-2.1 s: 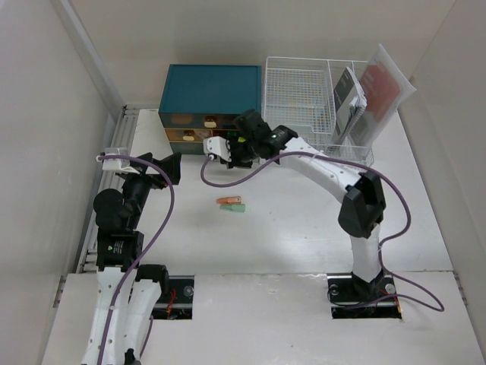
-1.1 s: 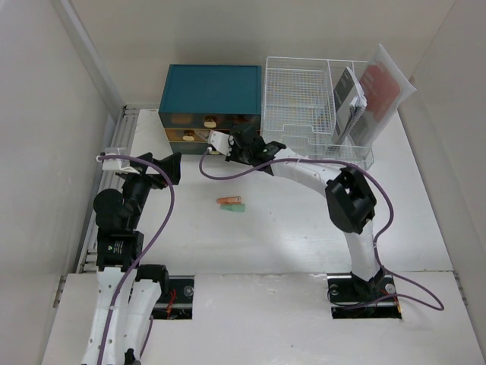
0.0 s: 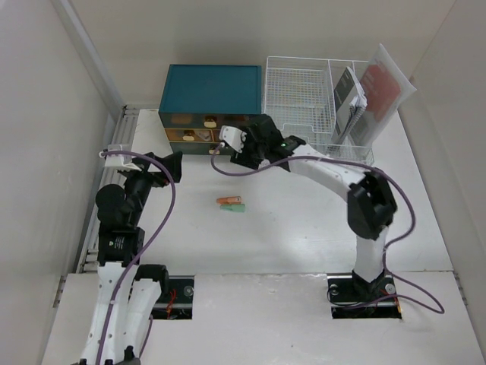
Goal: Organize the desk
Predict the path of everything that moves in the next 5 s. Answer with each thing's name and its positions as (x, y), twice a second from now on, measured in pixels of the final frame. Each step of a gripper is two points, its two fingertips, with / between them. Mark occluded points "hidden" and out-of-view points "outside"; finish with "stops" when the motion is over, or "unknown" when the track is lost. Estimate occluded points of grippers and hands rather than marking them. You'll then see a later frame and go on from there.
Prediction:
robot's left gripper: (153, 152)/(180, 151) (176, 157)/(194, 152) (206, 157)/(221, 151) (206, 160)/(221, 153) (205, 151)/(219, 144) (207, 155)/(218, 148) (209, 153)/(218, 147) stops
robot's right gripper: (244, 161)/(249, 143) (274, 121)/(280, 112) (287, 135)/(292, 125) (284, 140)/(287, 131) stops

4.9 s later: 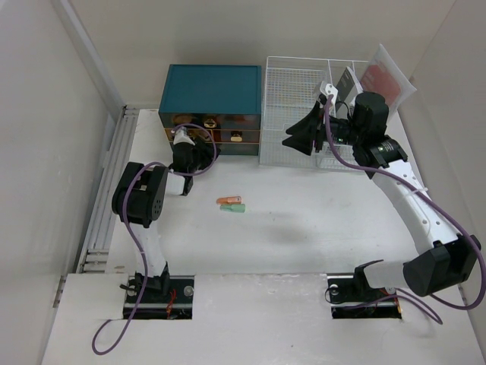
wide translucent teal drawer: (214, 148) (214, 148) (214, 148) (214, 148) (214, 148) (214, 148) (213, 148) (213, 152) (212, 156) stops
robot's left gripper: (213, 153)/(218, 149) (214, 156)/(218, 154) (212, 171)/(217, 168) (209, 152)/(217, 147) (210, 154)/(218, 149) (210, 153)/(218, 148) (211, 151)/(217, 146) (212, 151)/(217, 147) (210, 165)/(215, 161) (206, 176)/(220, 166) (213, 166)/(221, 164)
robot's right gripper: (282, 141)/(285, 131) (282, 141)/(285, 132) (280, 143)/(283, 134) (280, 143)/(283, 134) (279, 144)/(282, 135) (279, 144)/(282, 135) (279, 144)/(282, 135) (279, 144)/(282, 135) (278, 145)/(281, 136) (278, 146)/(280, 137) (272, 163)/(274, 152)

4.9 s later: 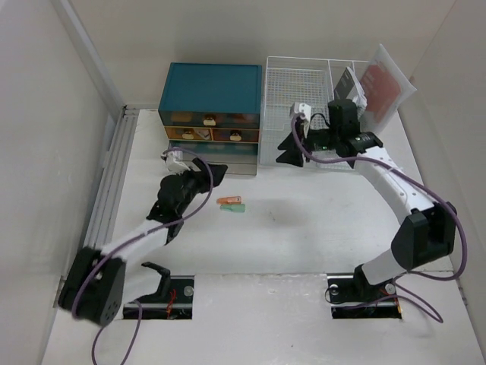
orange highlighter: (229, 200) (229, 200) (229, 200) (229, 200) hidden hidden hidden hidden hidden (234, 168) (234, 168)
robot's left gripper: (212, 169)/(224, 165) (169, 153)/(178, 154) (158, 172)/(182, 174) (154, 173)/(179, 175) (153, 173)/(178, 176) stops
robot's right gripper: (275, 159)/(277, 148) (238, 190)/(238, 180) (231, 202)/(231, 193) (232, 201)/(232, 192) (233, 207)/(233, 196) (231, 208)/(231, 202) (229, 170)/(229, 164) (232, 146)/(236, 135) (230, 163)/(232, 151) (238, 218)/(236, 207) (235, 219)/(235, 208)

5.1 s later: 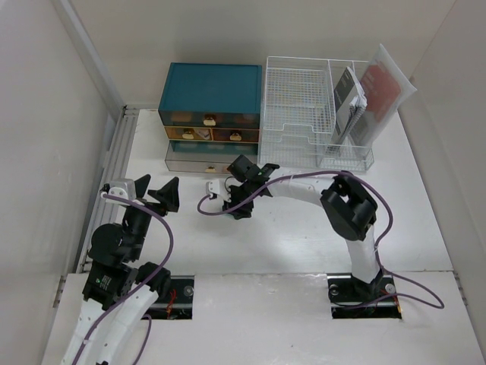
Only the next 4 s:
wide translucent teal drawer: (212, 158) (212, 158) (212, 158) (212, 158) (212, 158) (212, 158) (213, 154) (213, 149) (213, 147)
robot's right gripper: (235, 219)/(235, 208) (234, 216)/(234, 210) (228, 180)/(229, 174) (225, 153)/(228, 142) (224, 152)/(224, 152) (225, 176)/(225, 176) (231, 159)/(231, 159) (242, 155)/(242, 155) (245, 152)/(245, 152)

